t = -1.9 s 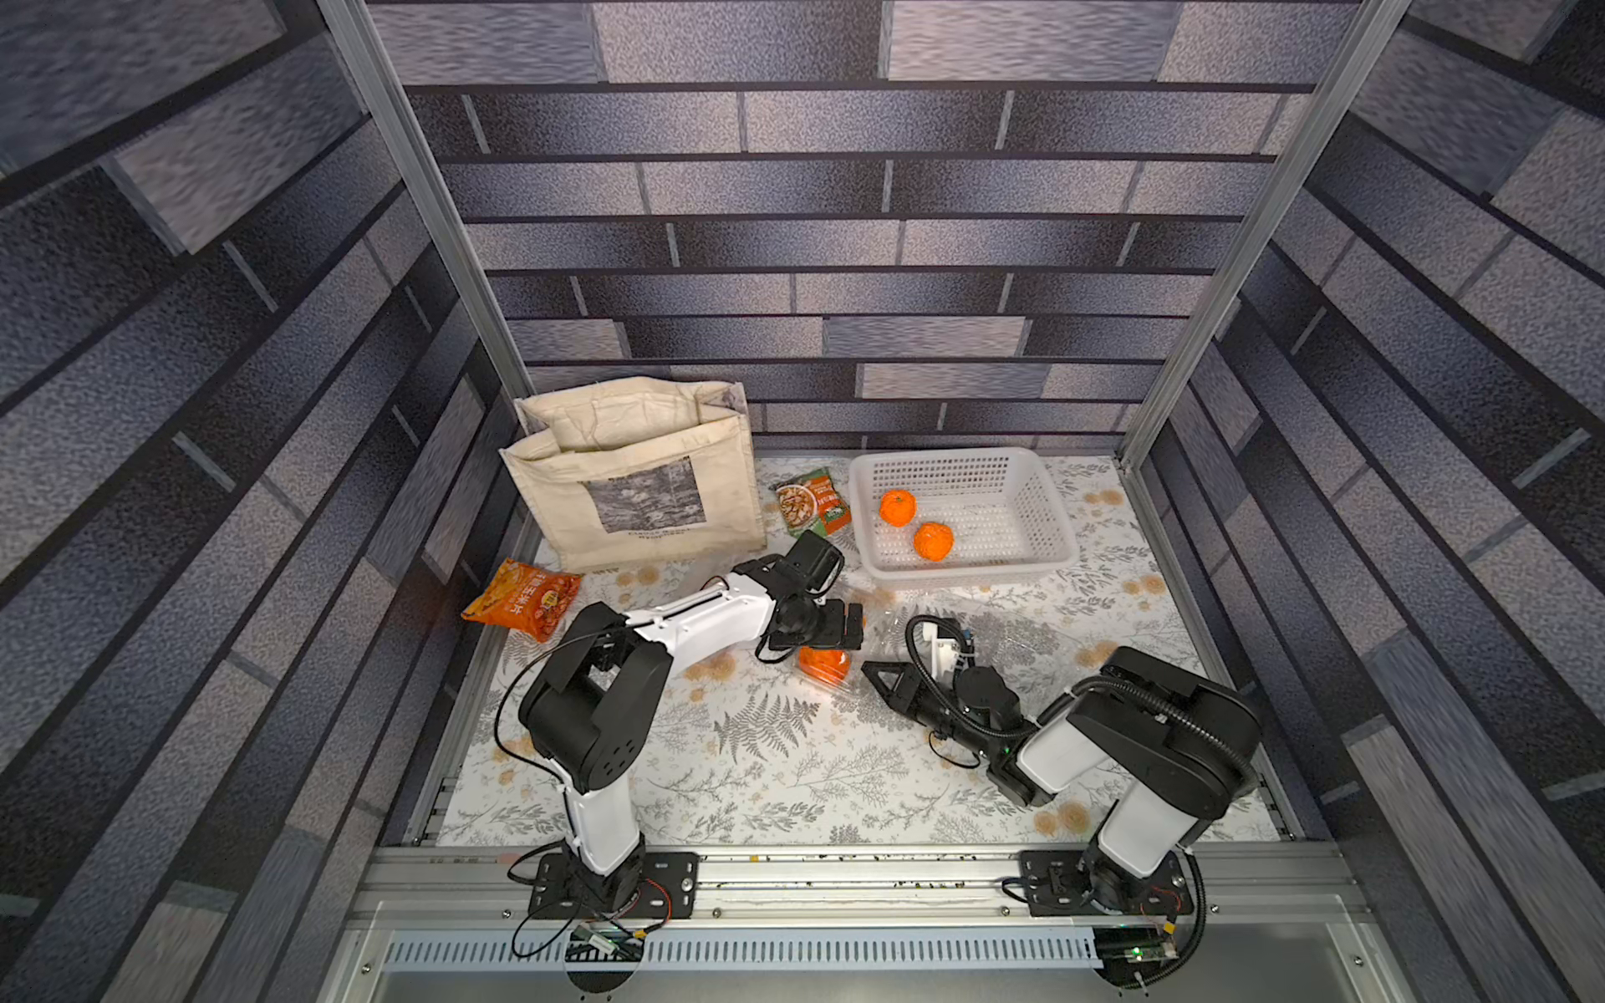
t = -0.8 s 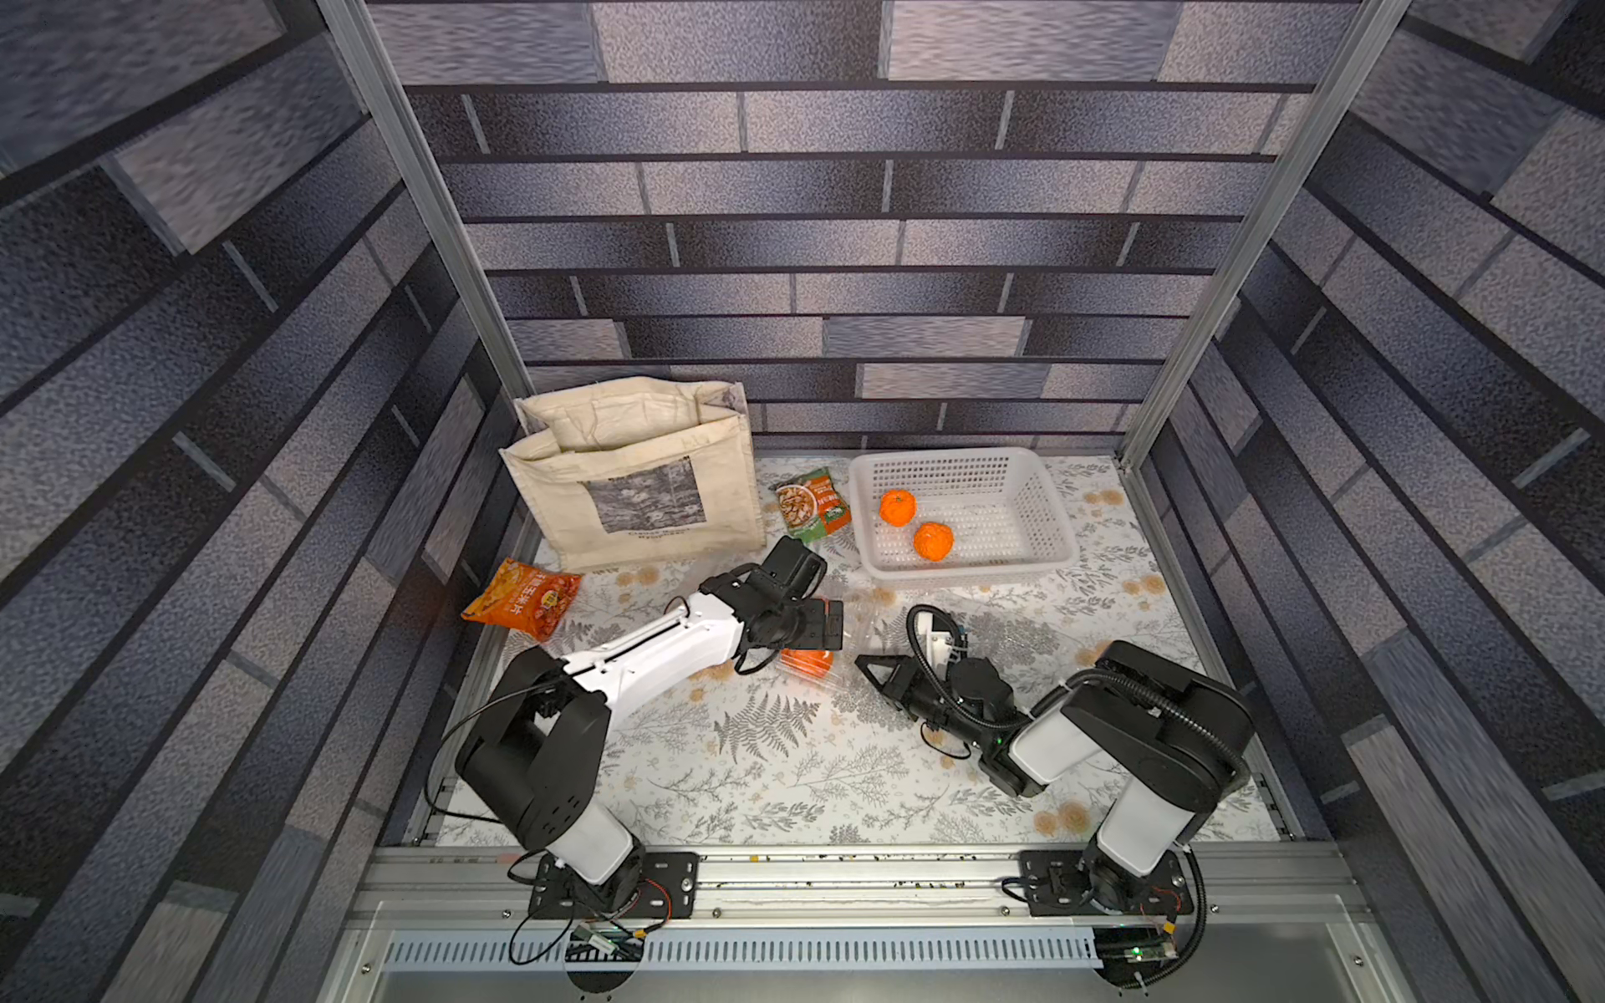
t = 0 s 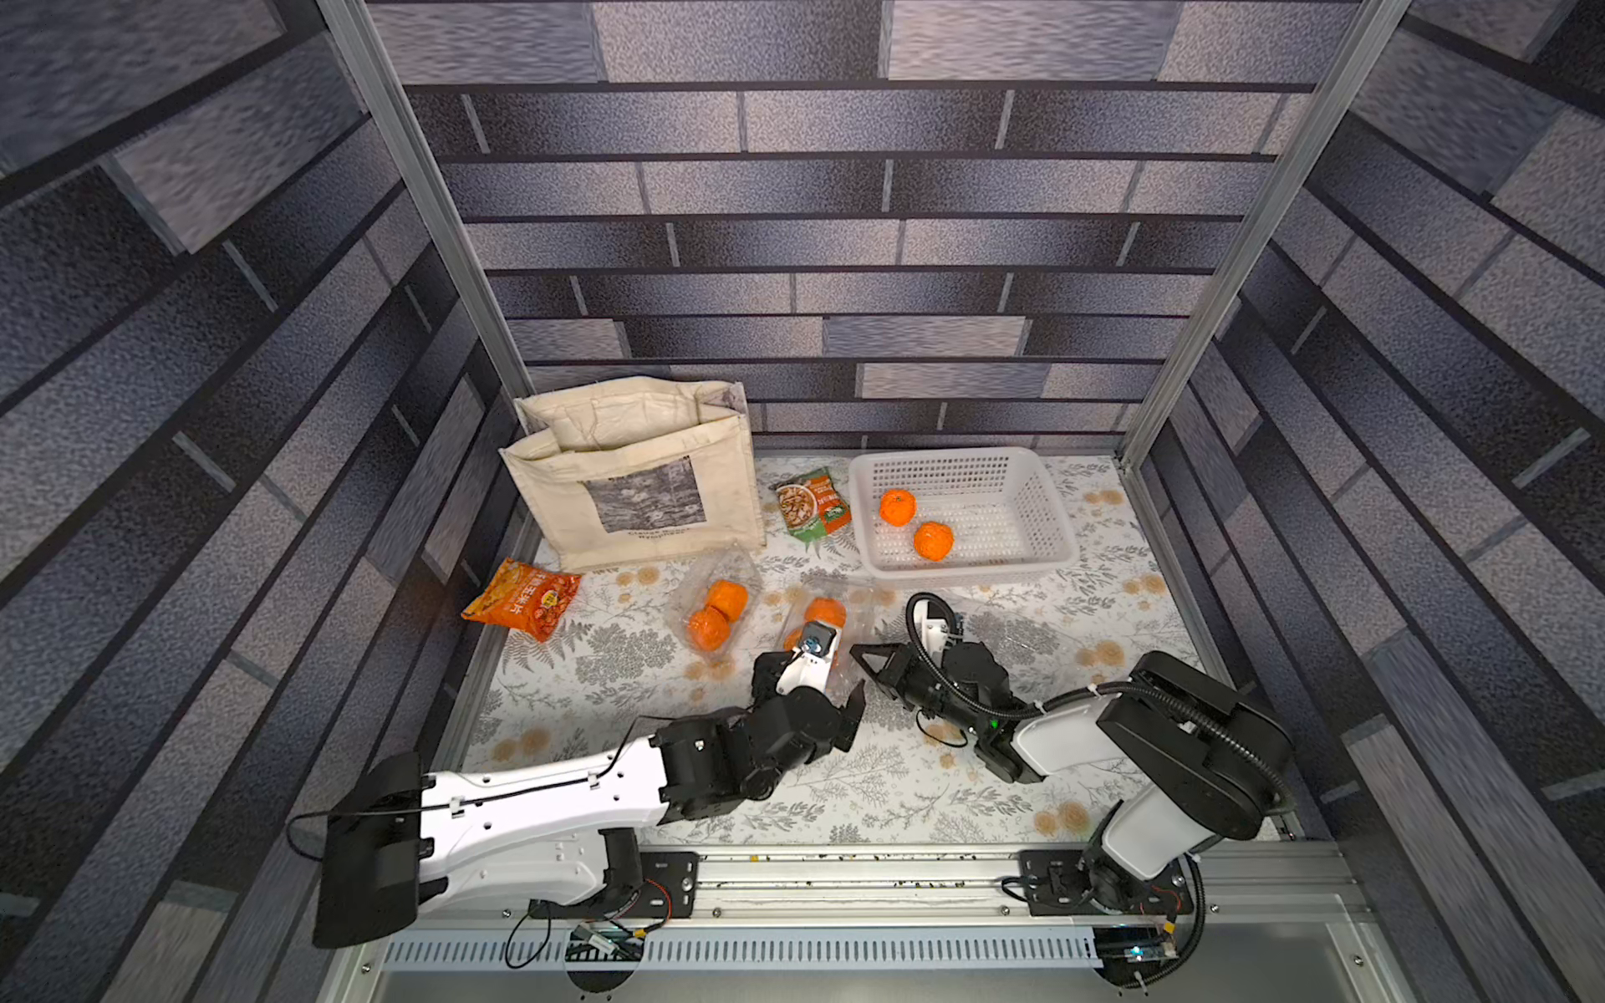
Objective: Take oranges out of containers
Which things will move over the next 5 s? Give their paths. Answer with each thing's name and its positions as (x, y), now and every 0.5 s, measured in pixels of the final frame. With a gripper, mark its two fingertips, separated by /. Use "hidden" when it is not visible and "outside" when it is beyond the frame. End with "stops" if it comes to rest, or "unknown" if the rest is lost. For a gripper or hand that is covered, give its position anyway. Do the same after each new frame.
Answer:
clear plastic clamshell container: (818, 634) (830, 637) (838, 604) (845, 588) (852, 580) (857, 595) (856, 618) (857, 625) stops
orange: (807, 644) (823, 649) (828, 617) (835, 601) (842, 593) (847, 609) (848, 634) (849, 643) (848, 644) hidden hidden
orange: (825, 617) (840, 617) (848, 587) (855, 571) (862, 564) (864, 578) (861, 598) (860, 607) (858, 615) (852, 614) (844, 610)
robot's left gripper: (799, 655)/(861, 685) (809, 692)/(853, 725) (826, 662)/(856, 676) (839, 653)/(895, 672) (838, 638)/(886, 650) (837, 636)/(860, 642) (785, 612)/(832, 620) (835, 664)/(878, 682) (835, 661)/(870, 670) (848, 655)/(874, 662) (863, 660)/(877, 665)
robot's right gripper: (854, 648)/(854, 649) (859, 635)/(859, 636) (868, 612)/(868, 612) (883, 599)/(883, 599) (889, 613)/(889, 613) (886, 615)/(886, 616) (883, 630)/(883, 630) (876, 638)/(876, 639) stops

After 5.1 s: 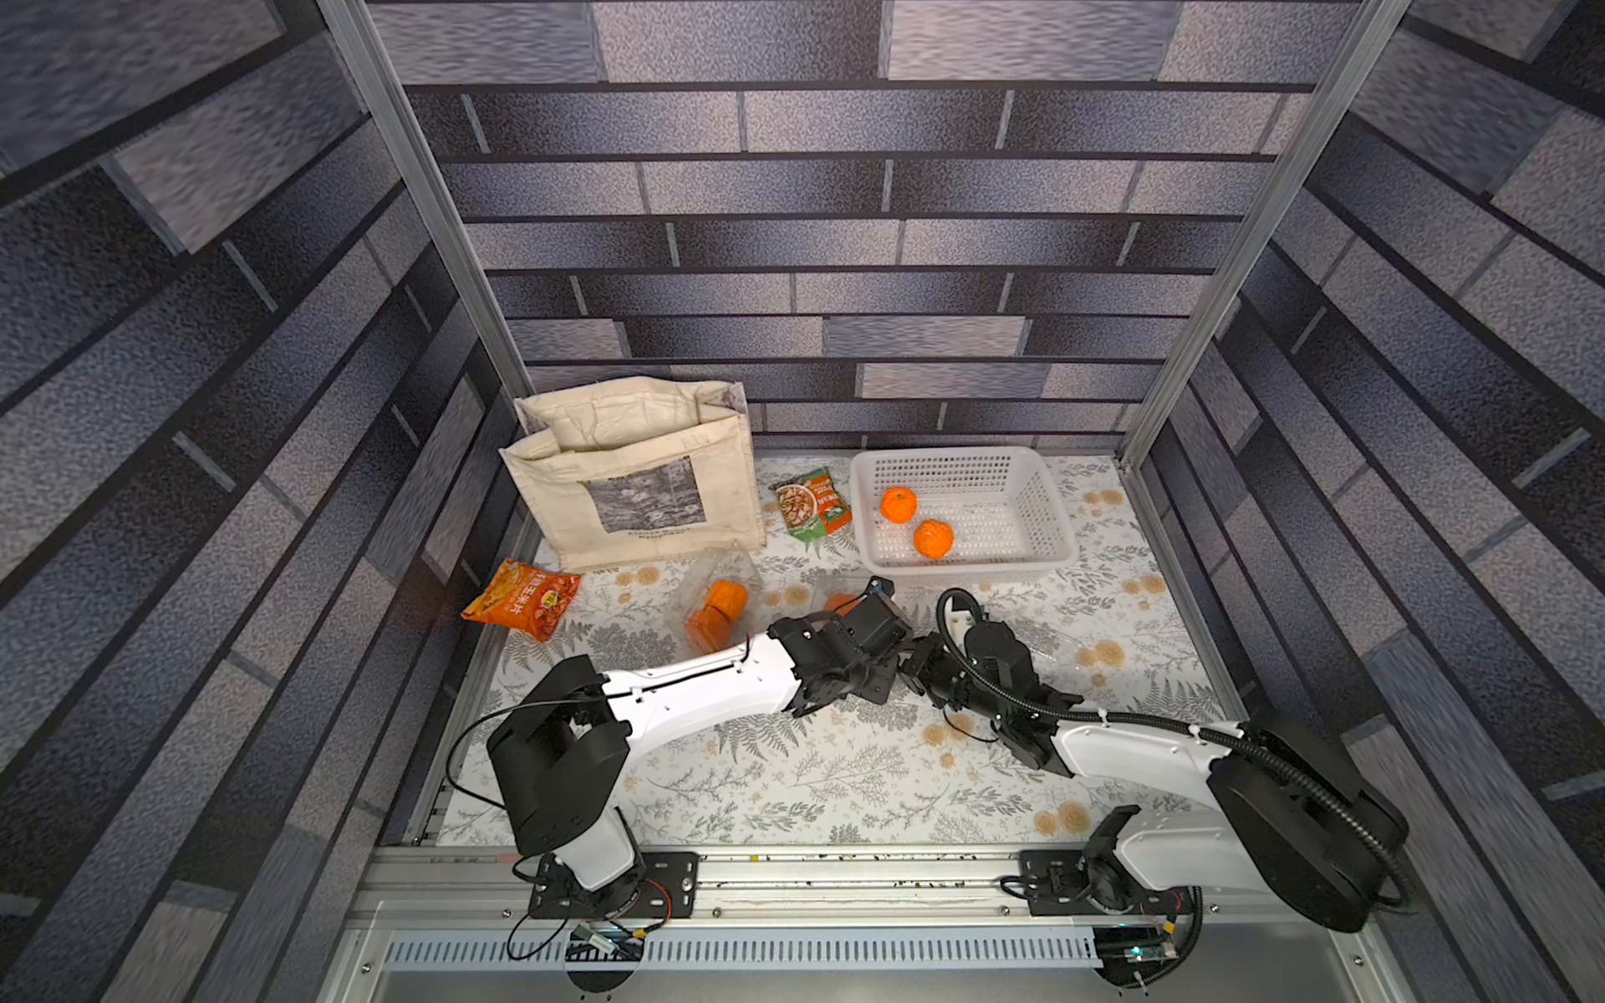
clear plastic clamshell container: (845, 627) (840, 627) (818, 643) (801, 654) (800, 654) (800, 654) (802, 654) (813, 648) stops
orange: (843, 609) (837, 608) hidden hidden hidden hidden hidden (810, 624) stops
robot's left gripper: (866, 661)/(876, 665) (866, 666)/(873, 669) (852, 659)/(855, 660) (844, 659)/(845, 659) (847, 660)/(848, 661) (858, 660)/(858, 661) (867, 661)/(868, 661) (830, 641)/(832, 641) (769, 630)/(804, 630) (776, 647)/(811, 648) (780, 643)/(815, 643)
robot's right gripper: (877, 649)/(877, 649) (878, 655)/(878, 655) (869, 647)/(873, 654) (875, 647)/(882, 655) (872, 659)/(877, 665) (868, 665)/(873, 671) (862, 667)/(866, 671) (860, 668)/(864, 672) (868, 684)/(874, 689) (867, 674)/(872, 680) (862, 669)/(865, 674)

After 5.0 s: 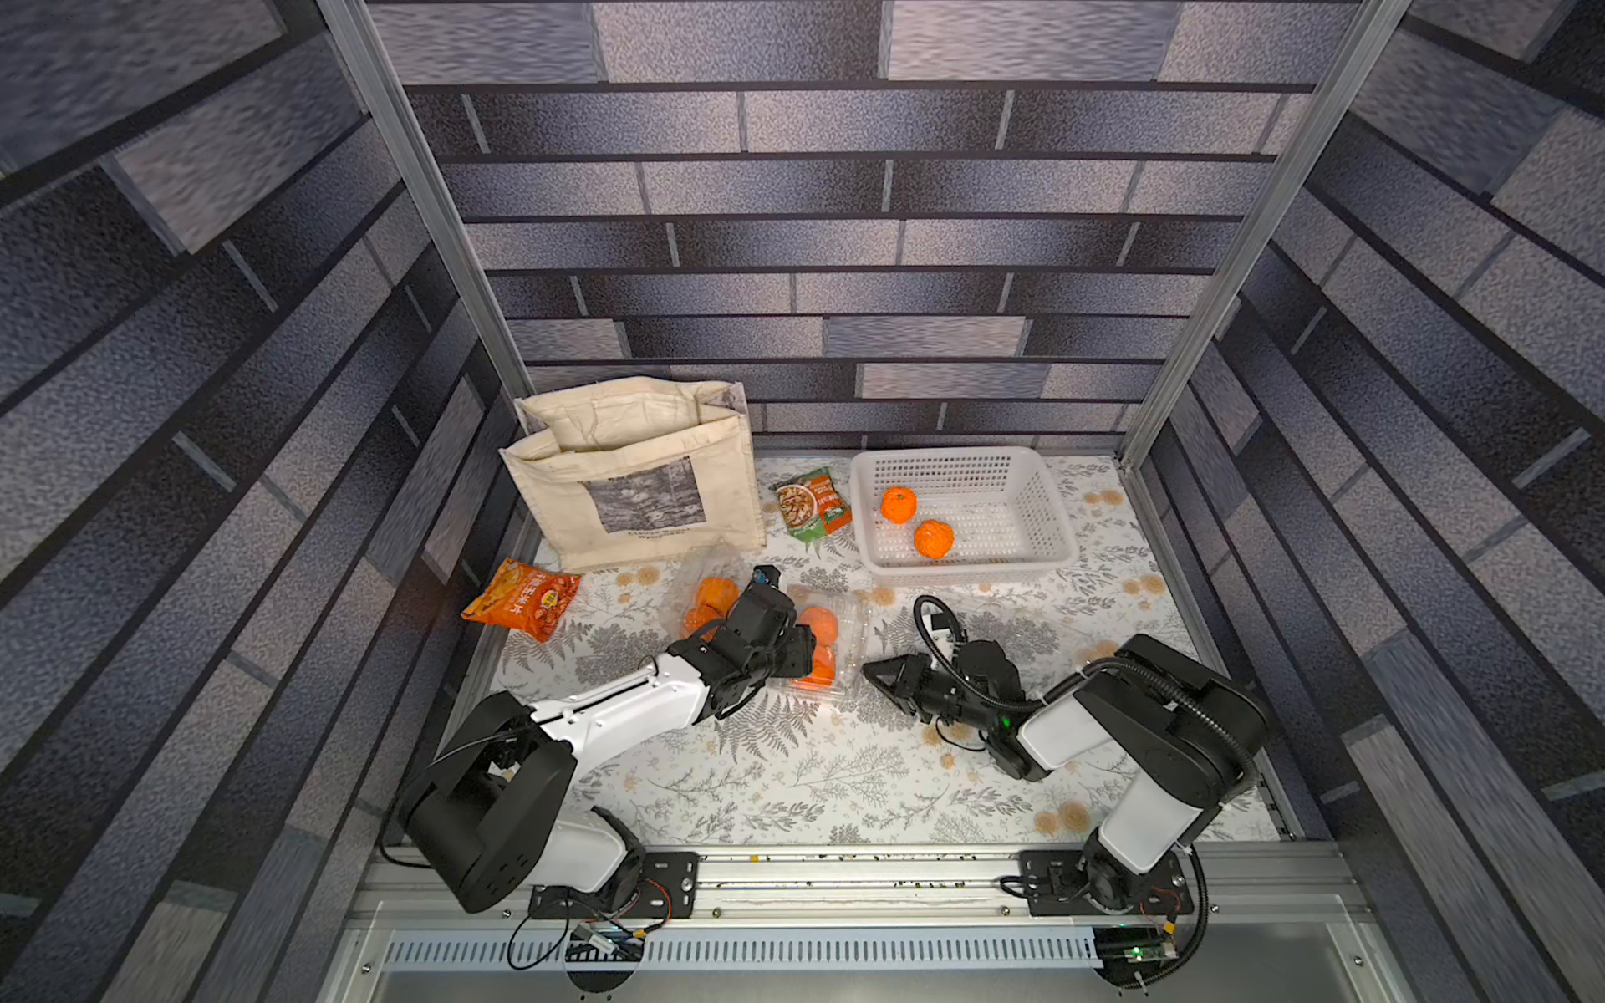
clear plastic clamshell container: (820, 647) (825, 644) (830, 644) (830, 638) (830, 637) (836, 637) (840, 641) (844, 650) stops
orange: (815, 667) (818, 667) (820, 662) (822, 658) (823, 657) (833, 659) (839, 663) (842, 671) (847, 680) stops
robot's left gripper: (780, 643)/(815, 643) (787, 639)/(821, 639) (796, 634)/(828, 633) (801, 627)/(832, 626) (803, 625)/(838, 624) (806, 621)/(852, 626) (773, 613)/(834, 618) (846, 642)/(887, 652) (864, 645)/(894, 657) (892, 656)/(893, 657) (854, 638)/(856, 638)

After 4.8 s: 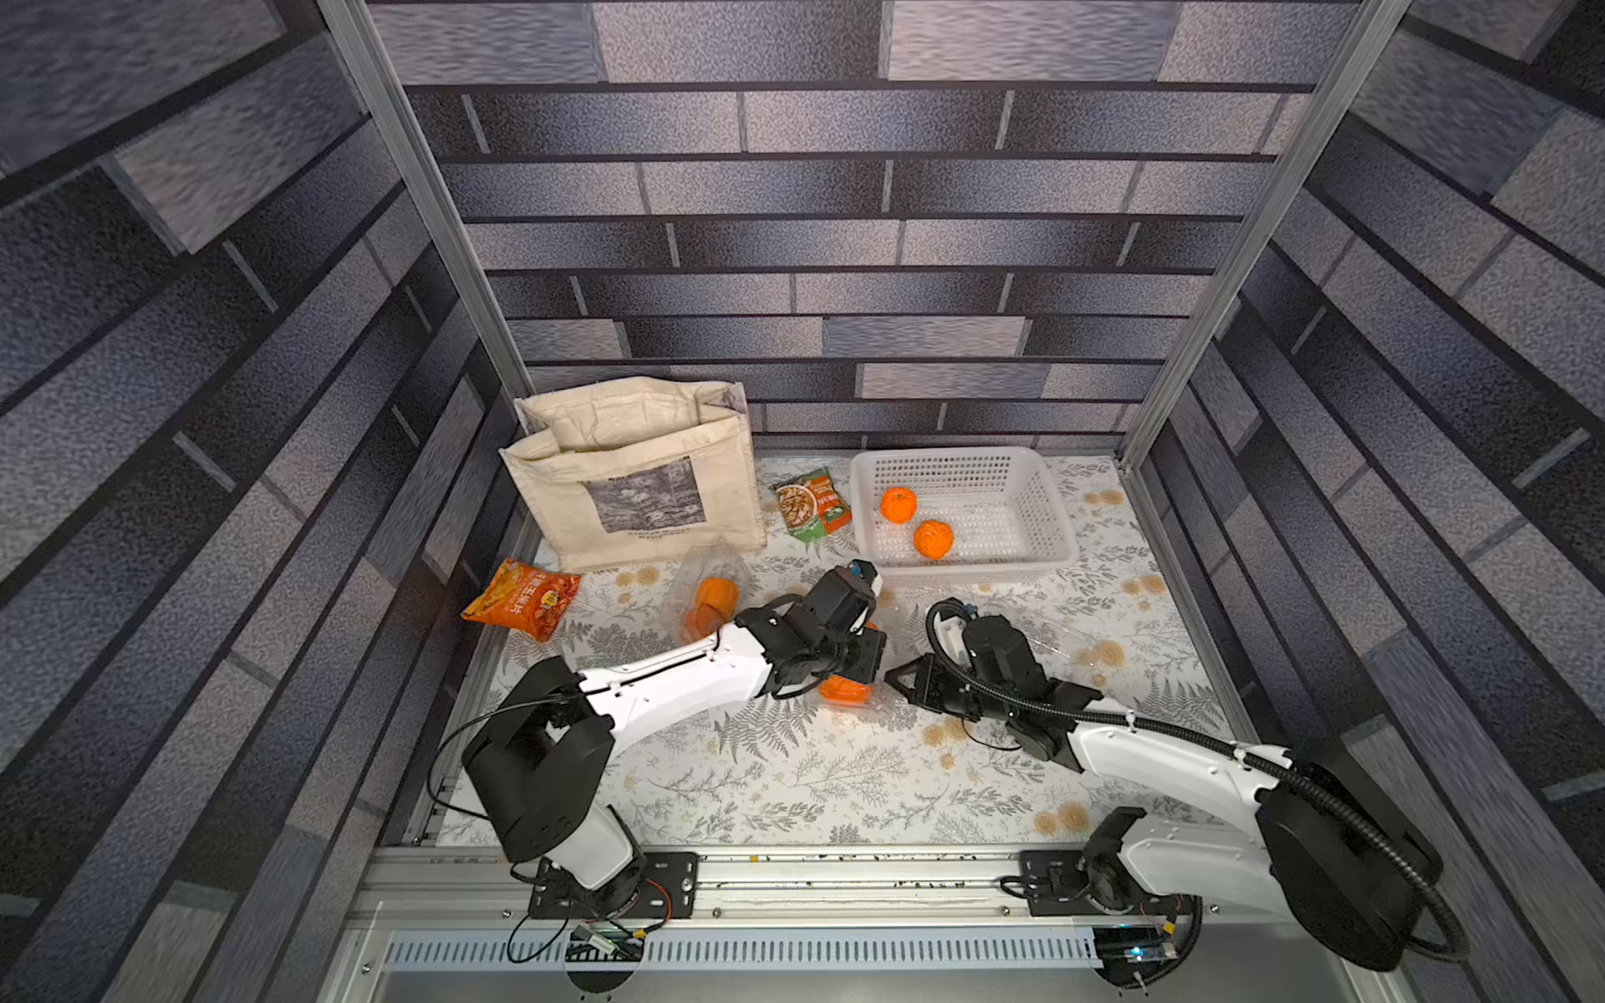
orange: (845, 682) (853, 682) (858, 684) (862, 685) (863, 685) (863, 685) (860, 682) (855, 673) (858, 656) (889, 585) (925, 504)
robot's left gripper: (872, 649)/(873, 649) (810, 600)/(811, 600) (762, 605)/(814, 603) (721, 601)/(779, 597) (730, 621)/(788, 621) (753, 637)/(809, 638) stops
robot's right gripper: (889, 676)/(889, 676) (896, 689)/(896, 689) (894, 677)/(915, 683) (916, 646)/(954, 650) (899, 648)/(934, 648) (856, 669)/(887, 664) (852, 680)/(889, 673) (845, 677)/(884, 670) (858, 667)/(875, 664) (880, 614)/(897, 613) (922, 491)/(939, 492)

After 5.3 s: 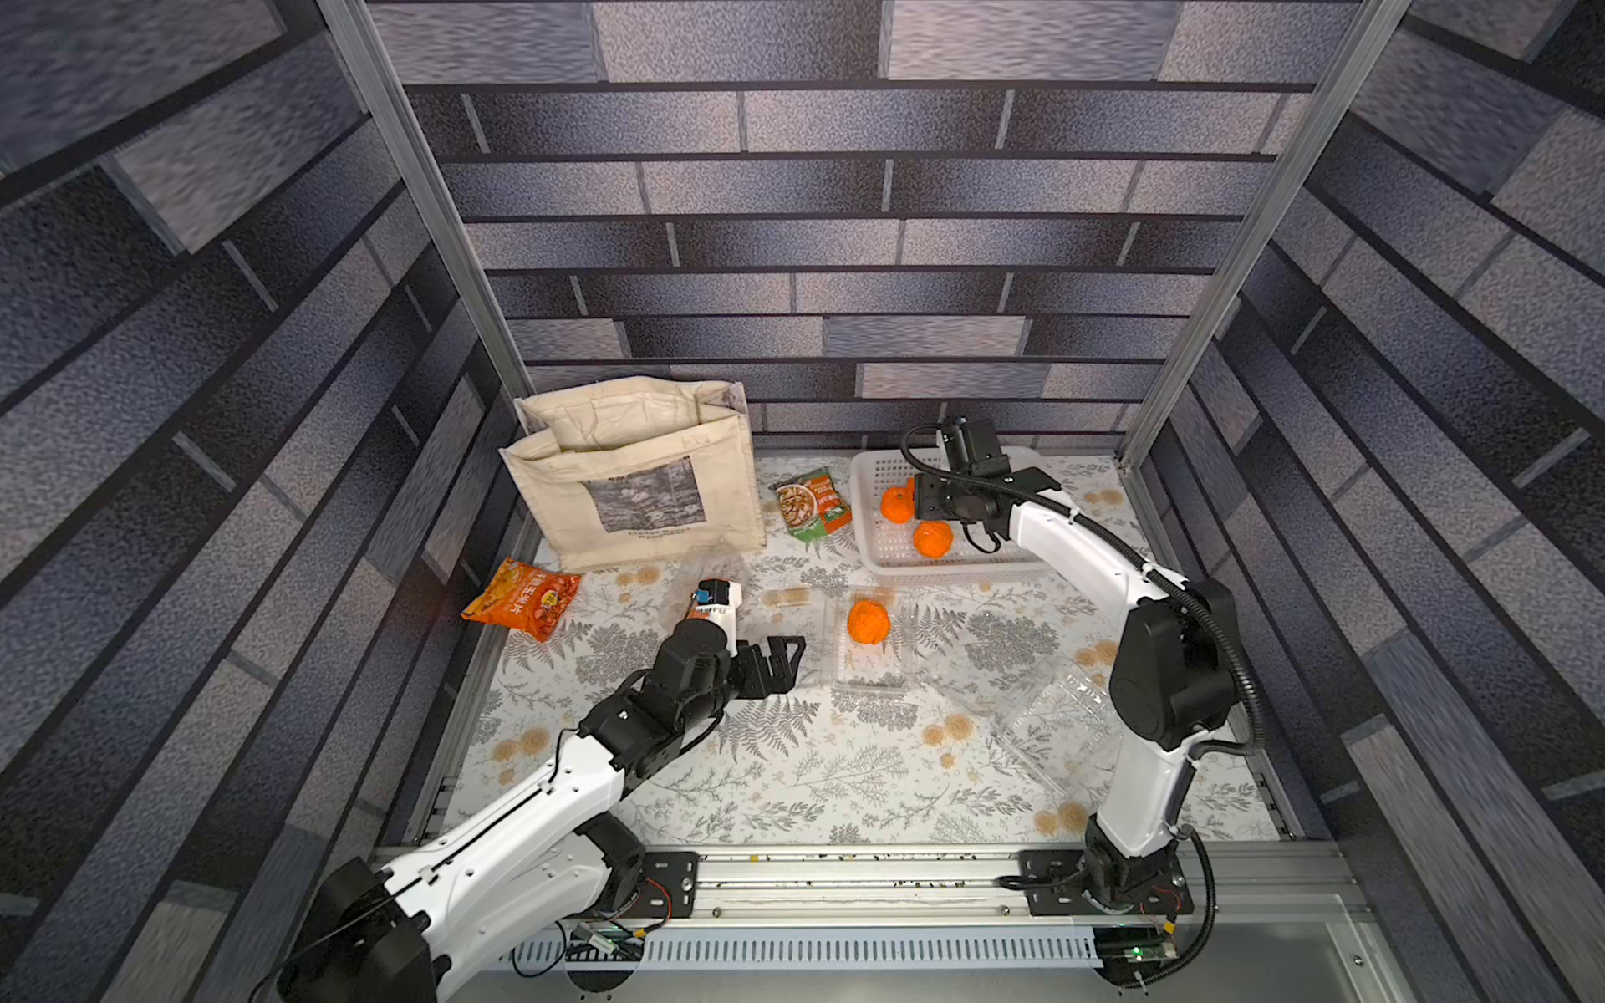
clear plastic clamshell container: (835, 639) (835, 639) (835, 639) (835, 639) (835, 639) (835, 639) (836, 639) (846, 640) (889, 644) (907, 649) (908, 652)
orange: (868, 622) (868, 622) (868, 622) (868, 622) (868, 622) (873, 610) (905, 534) hidden (895, 554) stops
robot's left gripper: (749, 646)/(803, 643) (747, 647)/(802, 644) (750, 650)/(805, 646) (752, 647)/(805, 643) (752, 647)/(805, 643) (750, 646)/(803, 641) (759, 654)/(814, 649) (788, 658)/(844, 659) (847, 655)/(901, 663) (912, 639)/(969, 656) (701, 556)/(767, 557)
robot's right gripper: (915, 496)/(953, 495) (881, 576)/(918, 568) (862, 625)/(899, 619) (851, 612)/(888, 607) (847, 626)/(881, 618) (862, 614)/(883, 610) (908, 511)/(931, 512) (918, 499)/(960, 503) (971, 523)/(1020, 529) (995, 568)/(1046, 575) (985, 631)/(1029, 638)

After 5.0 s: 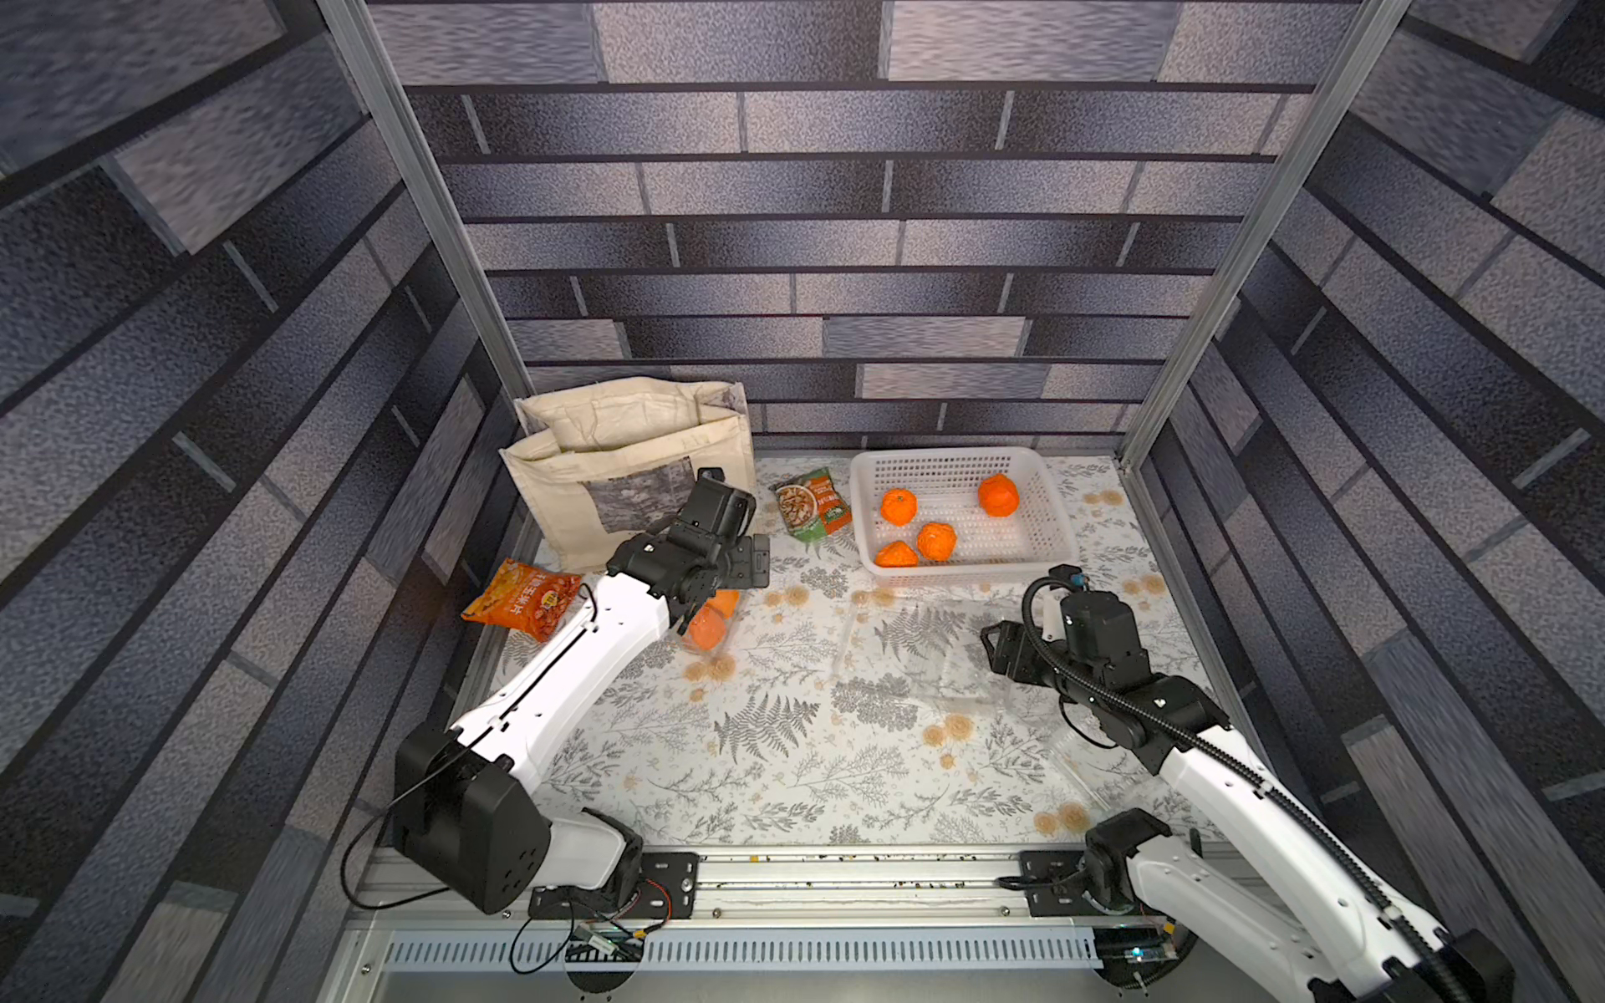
clear plastic clamshell container: (908, 652) (908, 652) (908, 652) (908, 652) (906, 663) (903, 677) (908, 677) (920, 687) (931, 704) stops
clear plastic clamshell container: (712, 612) (712, 612) (720, 602) (784, 652) (781, 669) (752, 664) (754, 664) (777, 662) (813, 658) stops
orange: (705, 629) (705, 629) (715, 617) (788, 671) (777, 686) (748, 680) (750, 680) (778, 675) (826, 666) stops
orange: (720, 599) (720, 599) hidden (789, 630) (786, 653) (756, 647) (755, 646) (772, 644) (799, 644) stops
robot's left gripper: (691, 556)/(758, 557) (668, 583)/(726, 603) (688, 588)/(724, 594) (743, 653)/(781, 648) (734, 620)/(790, 622) (684, 622)/(746, 618) (678, 641)/(738, 631) (727, 661)/(785, 657) (761, 658)/(820, 657) (706, 677)/(745, 665) (744, 696)/(770, 686)
robot's right gripper: (984, 632)/(1029, 640) (976, 664)/(1017, 671) (975, 667)/(1014, 676) (969, 668)/(1007, 676) (949, 679)/(982, 682) (877, 689)/(915, 679) (920, 646)/(964, 641) (931, 650)/(980, 647) (908, 646)/(955, 638) (839, 604)/(882, 595) (822, 600)/(861, 592)

